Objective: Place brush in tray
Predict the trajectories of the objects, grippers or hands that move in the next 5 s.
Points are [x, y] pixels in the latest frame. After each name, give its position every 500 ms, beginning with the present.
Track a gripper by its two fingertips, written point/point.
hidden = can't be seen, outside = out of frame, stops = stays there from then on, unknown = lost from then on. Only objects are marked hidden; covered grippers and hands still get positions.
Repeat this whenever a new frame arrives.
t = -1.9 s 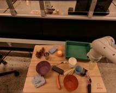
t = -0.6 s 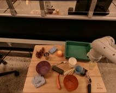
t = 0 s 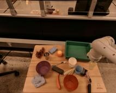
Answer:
robot's right gripper: [90, 68]/[87, 55] [90, 68]/[87, 55] [90, 68]/[87, 55] [90, 68]/[87, 55] [90, 68]/[87, 55] [90, 68]/[87, 55] [92, 69]/[89, 55] [96, 71]/[93, 58] [96, 75]/[94, 61] [94, 78]/[93, 64] [92, 79]/[91, 66]

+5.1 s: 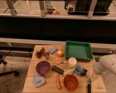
black-handled dish brush: [87, 80] [87, 80] [87, 80] [87, 80] [87, 80] [87, 80] [87, 80] [88, 81] [89, 81] [90, 79] [92, 77]
blue cup: [79, 70] [79, 70] [79, 70] [79, 70] [79, 70] [79, 70] [79, 70] [76, 70] stops
robot's right gripper: [92, 79]/[91, 66] [91, 80]/[91, 66] [92, 82]/[92, 69] [91, 83]/[92, 70] [88, 82]/[90, 70] [86, 82]/[89, 70] [85, 81]/[87, 72] [86, 77]/[86, 75] [87, 76]/[87, 75] [88, 74]/[88, 73] [90, 72]/[90, 71]

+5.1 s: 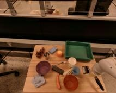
black-handled dish brush: [93, 77] [93, 73] [92, 70] [90, 66] [88, 63] [86, 60] [84, 57] [82, 55] [80, 53] [79, 52] [79, 51]
robot's right gripper: [91, 71]/[91, 70] [91, 68]/[91, 67] [90, 65]/[90, 64] [87, 61]/[87, 60] [86, 58]/[86, 57] [83, 55]/[83, 55] [81, 53]/[81, 53] [79, 51]/[79, 50] [77, 49]/[76, 49] [75, 48]/[75, 48] [76, 47]/[76, 47]

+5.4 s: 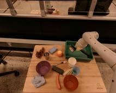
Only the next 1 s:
robot's right gripper: [76, 47]/[76, 47] [75, 48]/[75, 48] [75, 50]/[75, 47]

